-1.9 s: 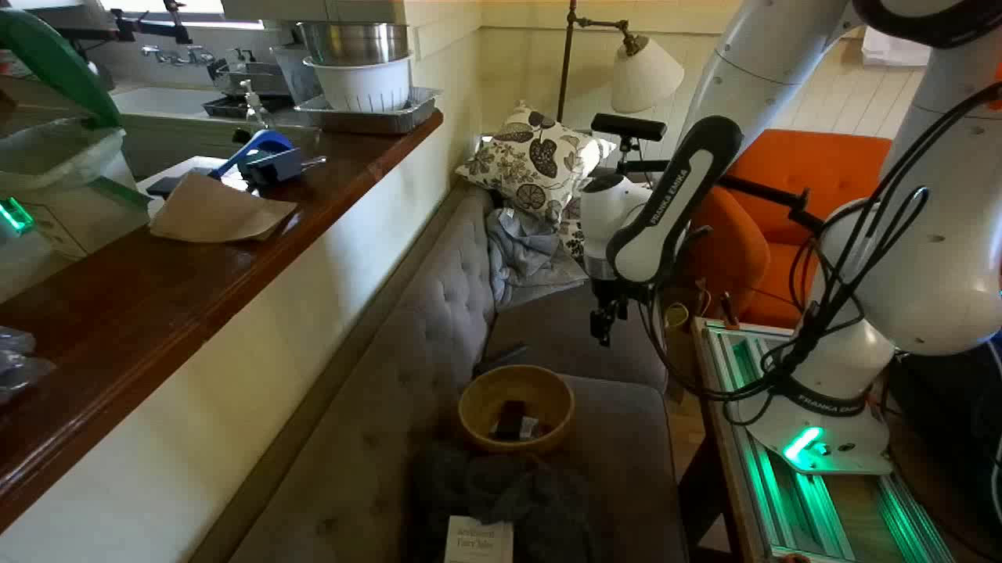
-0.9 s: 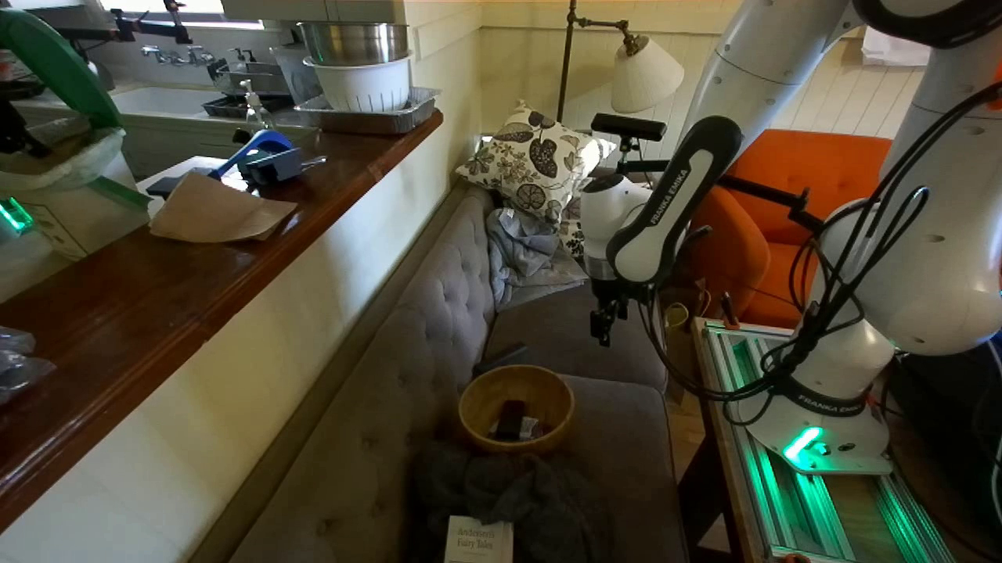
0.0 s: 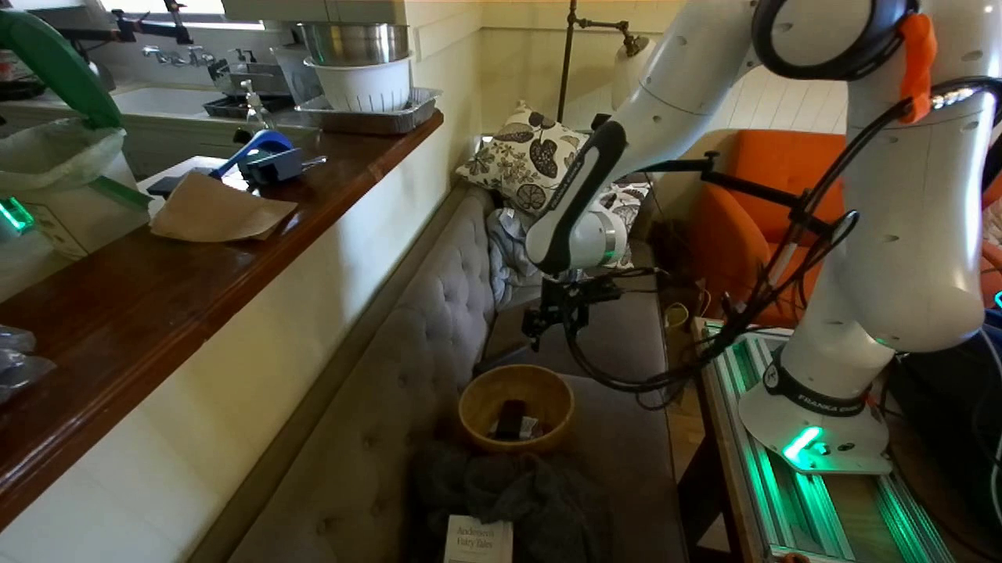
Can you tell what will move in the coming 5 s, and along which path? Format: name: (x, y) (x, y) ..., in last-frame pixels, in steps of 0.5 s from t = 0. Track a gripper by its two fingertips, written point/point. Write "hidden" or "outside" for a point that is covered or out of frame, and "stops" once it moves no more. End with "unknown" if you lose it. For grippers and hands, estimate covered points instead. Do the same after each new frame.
wooden bowl: (517, 410) (517, 410) (517, 410) (517, 410) (517, 410) (518, 410) (515, 410) (513, 400) (514, 384) (518, 369) (521, 349)
black rectangular block: (510, 421) (510, 421) (510, 421) (510, 421) (510, 421) (511, 421) (510, 422) (508, 410) (508, 392) (510, 376) (512, 355)
gripper: (571, 343)/(538, 350) (578, 352)/(547, 359) (590, 363)/(560, 375) (591, 368)/(562, 381) (593, 387)/(565, 401) (581, 401)/(565, 409) (568, 398)/(561, 401) (564, 390)/(558, 391) (571, 374)/(566, 374) (573, 358)/(567, 358) (561, 362)/(555, 360)

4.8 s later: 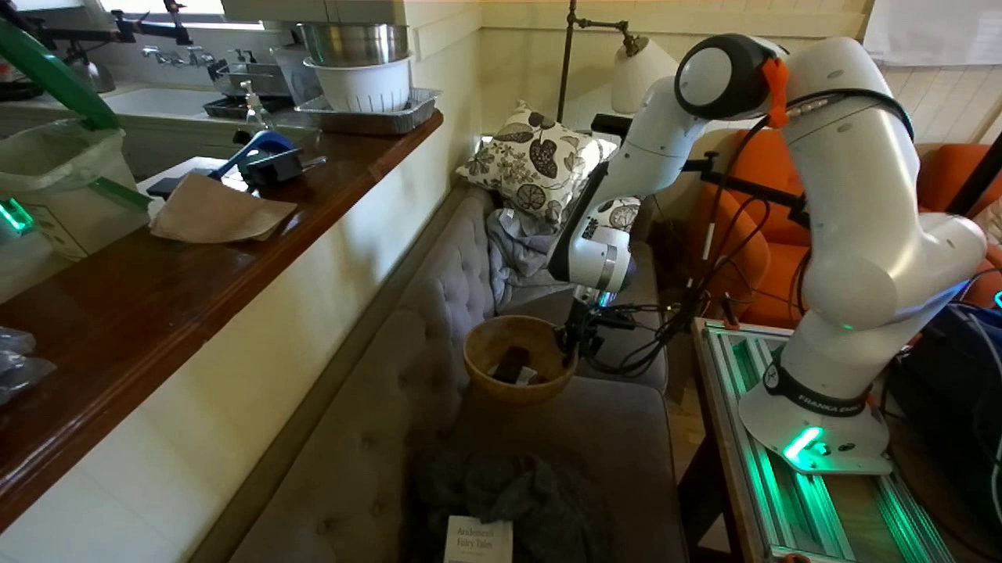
wooden bowl: (520, 360) (522, 333) (524, 305) (526, 281) (526, 296) (539, 320) stops
black rectangular block: (510, 366) (514, 338) (517, 309) (520, 284) (525, 299) (537, 324) stops
green bin lid: (45, 72) (44, 100) (43, 127) (42, 153) stops
gripper: (573, 366)/(567, 365) (550, 343)/(545, 341) (559, 316)/(555, 312) (566, 308)/(561, 305) (568, 322)/(563, 320) (578, 347)/(574, 344) (581, 337)/(575, 332) (591, 339)/(574, 325) (593, 368)/(564, 352) (584, 395)/(551, 379) (578, 398)/(544, 384)

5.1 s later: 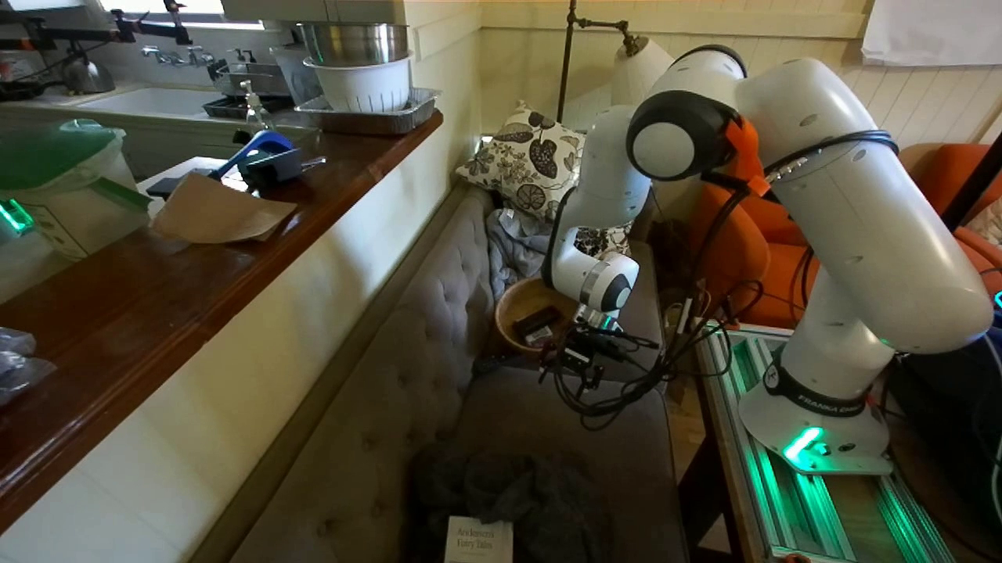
gripper: (577, 398)/(544, 383) (571, 423)/(535, 412) (591, 446)/(556, 449) (584, 446)/(553, 452) (570, 451)/(549, 469) (544, 447)/(527, 466) (542, 460)/(528, 483) (537, 461)/(523, 485) (536, 456)/(521, 479) (535, 457)/(522, 481) (533, 470)/(525, 487)

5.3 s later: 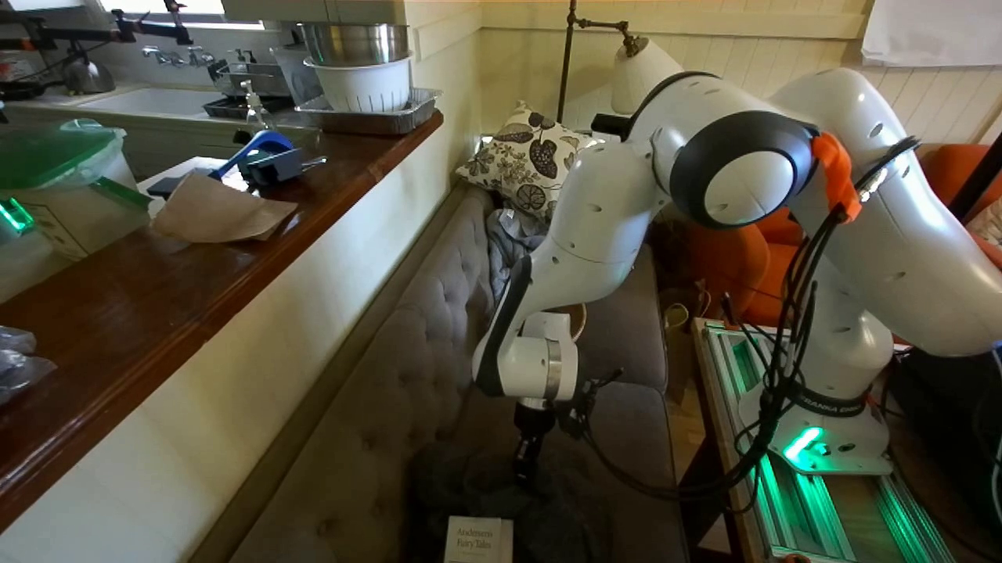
dark grey cloth: (507, 513) (501, 506) (505, 464) (517, 437) (526, 428) stops
white paperback book: (478, 561) (474, 559) (479, 537) (492, 507) (495, 487) (500, 466) stops
gripper: (528, 476)/(524, 483) (519, 448)/(518, 450) (525, 364)/(523, 366) (538, 335)/(535, 336) (550, 324)/(547, 325) (556, 290)/(547, 291) (566, 294)/(541, 297) (590, 347)/(560, 359) (573, 369)/(550, 384) (568, 369)/(549, 385) (525, 388)/(514, 407)

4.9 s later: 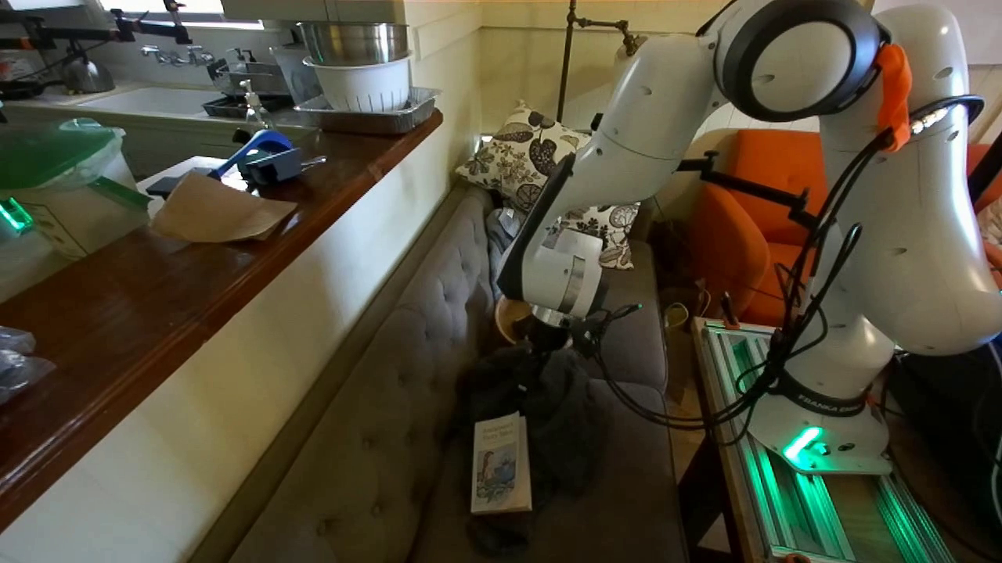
gripper: (537, 377)/(524, 395) (517, 403)/(507, 425) (507, 404)/(497, 428) (517, 408)/(509, 435) (514, 423)/(505, 445) (513, 422)/(503, 442) (510, 412)/(501, 437) (521, 422)/(510, 446) (526, 423)/(513, 444) (514, 421)/(501, 446) (500, 405)/(487, 434)

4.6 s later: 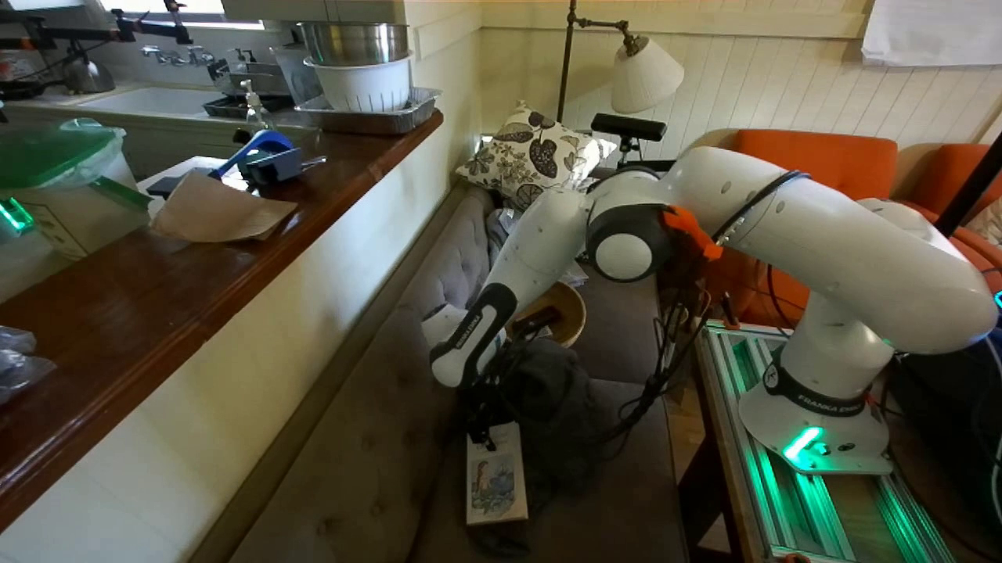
white paperback book: (495, 474) (496, 474) (496, 474) (496, 474) (496, 475) (492, 482) (484, 486) (475, 489) stops
gripper: (509, 419)/(495, 446) (503, 405)/(491, 434) (516, 413)/(505, 442) (519, 422)/(509, 452) (522, 421)/(511, 450) (528, 437)/(517, 463) (510, 440)/(496, 462) (506, 425)/(496, 450) (484, 436)/(466, 461) (497, 426)/(474, 448) (497, 452)/(471, 471)

